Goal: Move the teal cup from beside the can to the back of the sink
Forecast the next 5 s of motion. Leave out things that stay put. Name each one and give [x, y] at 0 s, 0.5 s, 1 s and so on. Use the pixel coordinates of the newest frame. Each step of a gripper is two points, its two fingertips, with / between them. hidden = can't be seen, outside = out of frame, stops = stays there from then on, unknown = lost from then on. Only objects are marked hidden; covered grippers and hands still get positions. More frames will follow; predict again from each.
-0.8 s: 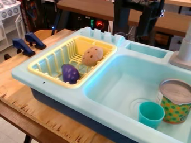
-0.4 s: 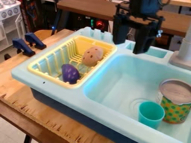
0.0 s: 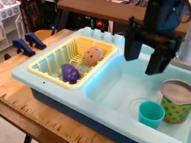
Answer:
teal cup: [151, 116] [151, 116] [151, 116] [150, 117] [150, 117] [149, 116] [151, 112] [146, 94] [141, 76] [141, 76] [135, 81]
black robot gripper: [131, 60]/[152, 74] [130, 79]/[150, 96] [130, 92]/[149, 111] [130, 96]/[149, 115] [131, 100]/[150, 119] [136, 105]/[145, 115] [141, 104]/[147, 108] [137, 87]/[141, 90] [132, 70]/[136, 72] [133, 70]/[137, 72] [126, 77]/[132, 77]

